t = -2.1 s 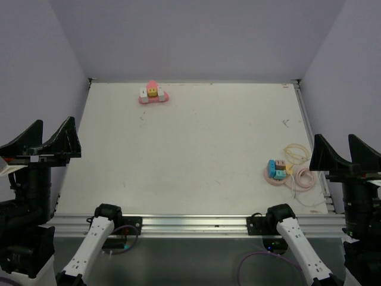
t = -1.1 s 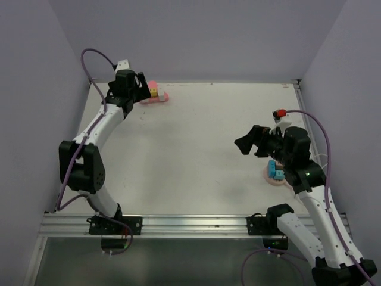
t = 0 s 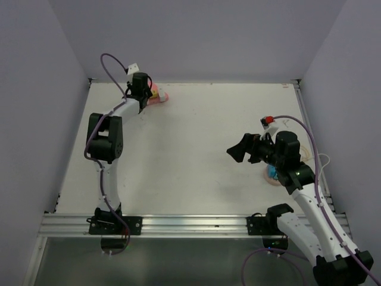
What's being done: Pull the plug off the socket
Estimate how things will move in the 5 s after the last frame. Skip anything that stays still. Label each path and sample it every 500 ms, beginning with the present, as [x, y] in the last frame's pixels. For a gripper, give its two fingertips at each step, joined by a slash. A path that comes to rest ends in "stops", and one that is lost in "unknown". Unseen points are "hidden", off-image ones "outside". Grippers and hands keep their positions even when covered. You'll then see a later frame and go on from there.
pink triangular socket: [154, 96] [155, 100] [156, 103] [157, 104] [157, 104] [157, 103] [159, 105] [168, 121] [170, 141] [170, 149] [170, 151]
white plug: hidden hidden [152, 114] [152, 114] [152, 114] [153, 115] [160, 117] [173, 133] [177, 152] [176, 159] [176, 160]
white plug: [162, 95] [165, 105] [167, 107] [168, 108] [168, 108] [169, 107] [172, 107] [184, 121] [187, 139] [186, 146] [186, 147]
yellow cube plug: [154, 94] [157, 106] [159, 109] [160, 110] [160, 110] [161, 110] [166, 110] [178, 124] [181, 143] [180, 150] [180, 151]
robot's left gripper: [141, 93]/[147, 91] [148, 115]/[153, 112] [139, 106]/[157, 103] [144, 97]/[158, 103] [150, 96]/[160, 103] [148, 101]/[156, 105] [153, 102]/[158, 105] [161, 120]/[165, 120] [167, 143]/[171, 143] [166, 150]/[170, 149] [166, 151]/[170, 150]
robot's right gripper: [228, 150]/[243, 148] [228, 152]/[243, 148] [227, 153]/[243, 149] [224, 155]/[238, 150] [221, 156]/[235, 152] [221, 156]/[234, 151] [220, 156]/[233, 151] [216, 154]/[229, 150] [192, 167]/[205, 157] [181, 168]/[191, 158] [178, 167]/[187, 158]

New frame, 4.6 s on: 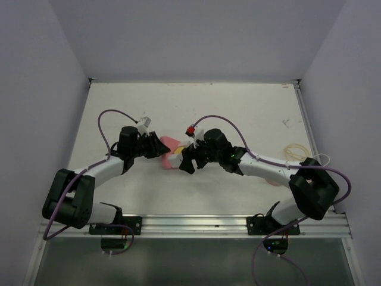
white plug: [176, 160] [176, 160] [176, 161] [178, 161] [179, 155] [209, 142] [213, 141] [209, 134] [210, 133] hidden hidden
white plug: [186, 147] [186, 147] hidden hidden [179, 145] [178, 143] [177, 141] [180, 141] [184, 144] [185, 148] [186, 150]
robot's left gripper: [165, 150]/[170, 149] [166, 151]/[170, 150] [166, 151]/[170, 150] [167, 153]/[171, 152] [159, 151]/[164, 150] [158, 152]/[163, 151] [158, 152]/[163, 152] [160, 151]/[165, 150] [165, 153]/[169, 152] [165, 156]/[170, 155] [165, 159]/[170, 158]
robot's right gripper: [180, 167]/[190, 157] [177, 167]/[186, 158] [176, 163]/[179, 159] [178, 164]/[182, 160] [180, 158]/[184, 154] [211, 140]/[216, 139] [210, 141]/[214, 143] [211, 131]/[223, 136] [197, 145]/[208, 138] [190, 158]/[199, 148] [190, 156]/[199, 146]

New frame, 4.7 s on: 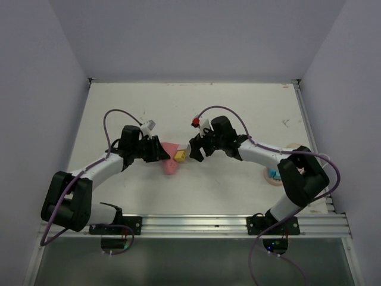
white plug: [186, 149] [186, 150] [187, 151] [190, 152] [195, 152] [202, 145] [224, 128] [223, 117] stops
robot's right gripper: [190, 156]/[199, 145] [188, 158]/[196, 148] [188, 157]/[191, 153] [193, 159]/[196, 155] [197, 157]/[200, 152] [202, 149]/[206, 145] [230, 126]/[235, 127] [222, 117]/[225, 120] [222, 114]/[232, 123] [213, 125]/[228, 131] [185, 155]/[201, 160]

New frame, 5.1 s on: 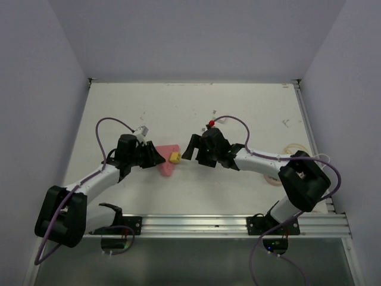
pink triangular socket: [167, 158] [167, 158] [167, 158] [167, 159] [158, 154] [158, 154] [159, 153] [160, 153] [162, 153] [175, 131] [188, 118]
yellow cube plug: [175, 158] [175, 158] [175, 158] [175, 159] [180, 152] [227, 124] [230, 113] [229, 110] stops
robot's left gripper: [160, 161]/[164, 160] [159, 161]/[164, 160] [159, 161]/[164, 160] [159, 163]/[164, 162] [151, 158]/[156, 156] [151, 158]/[156, 156] [153, 157]/[158, 155] [154, 157]/[158, 155] [155, 157]/[160, 156] [167, 135]/[171, 134] [183, 119]/[186, 118]
robot's right gripper: [183, 156]/[199, 162] [168, 152]/[181, 157] [171, 156]/[175, 158] [173, 158]/[177, 160] [178, 150]/[182, 152] [228, 121]/[231, 124] [230, 109]/[233, 112] [227, 106]/[232, 113] [234, 108]/[245, 119] [242, 120]/[256, 129] [243, 130]/[258, 138]

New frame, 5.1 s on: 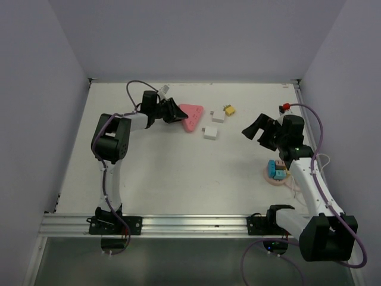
round pink socket: [276, 175] [276, 175] [276, 175] [276, 175] [276, 175] [274, 175] [243, 172] [196, 173] [180, 181] stops
blue plug: [271, 168] [271, 168] [271, 168] [271, 168] [271, 169] [268, 169] [239, 166] [190, 171] [173, 179] stops
teal plug: [280, 175] [280, 175] [280, 175] [280, 175] [280, 175] [277, 175] [246, 172] [199, 173] [182, 179] stops
brownish pink plug: [280, 164] [280, 164] [280, 164] [280, 164] hidden hidden hidden hidden hidden [176, 171] [176, 171]
yellow charger plug: [289, 170] [289, 170] [289, 170] [289, 170] [289, 171] [286, 172] [255, 167] [205, 166] [187, 171] stops
coiled pink cord: [304, 179] [304, 179] [304, 179] [304, 179] [304, 179] [302, 182] [277, 178] [231, 171] [211, 170] stops
robot's left gripper: [184, 118]/[187, 117] [179, 120]/[190, 115] [153, 111]/[170, 108] [136, 131]/[156, 132] [135, 133]/[154, 134] [136, 133]/[155, 135] [136, 134]/[155, 135] [139, 145]/[157, 145] [133, 151]/[151, 150] [133, 160]/[150, 154] [158, 178]/[175, 174]
robot's right gripper: [243, 131]/[259, 139] [254, 138]/[272, 147] [266, 150]/[287, 160] [261, 156]/[282, 165] [262, 162]/[276, 167] [264, 163]/[269, 165] [237, 162]/[241, 163] [186, 167]/[189, 166] [162, 182]/[174, 175] [165, 161]/[178, 153] [193, 168]/[206, 163]

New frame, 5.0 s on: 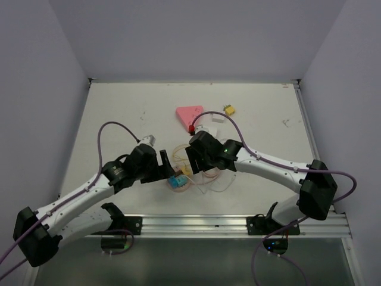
round pink socket: [179, 181] [179, 181] [181, 181] [182, 180] [183, 179] [182, 178] [180, 177] [177, 174] stops
blue plug: [171, 179] [172, 179] [172, 178] [173, 177] [175, 176] [174, 175] [172, 173] [169, 166] [164, 150] [153, 136] [161, 123]
teal plug: [181, 180] [182, 180] [182, 181] [183, 180] [183, 179] [182, 178] [180, 176] [176, 174] stops
brownish pink plug: [176, 171] [176, 171] [177, 170] [179, 170] [181, 168] [179, 167] [178, 165] [175, 163] stops
coiled pink cord: [210, 169] [210, 170] [211, 172] [211, 174] [211, 175] [211, 176] [208, 176] [206, 176] stops
robot's left gripper: [157, 176]/[174, 172] [165, 176]/[174, 174] [169, 175]/[173, 173] [171, 172]/[175, 171] [170, 171]/[179, 169] [171, 174]/[177, 173] [170, 171]/[174, 171] [167, 163]/[170, 162] [168, 150]/[171, 149] [149, 135]/[152, 134] [160, 121]/[162, 120]
robot's right gripper: [193, 167]/[206, 162] [193, 168]/[205, 164] [181, 168]/[192, 164] [184, 171]/[193, 168] [186, 171]/[192, 169] [185, 170]/[191, 168] [183, 168]/[189, 166] [181, 166]/[187, 165] stops

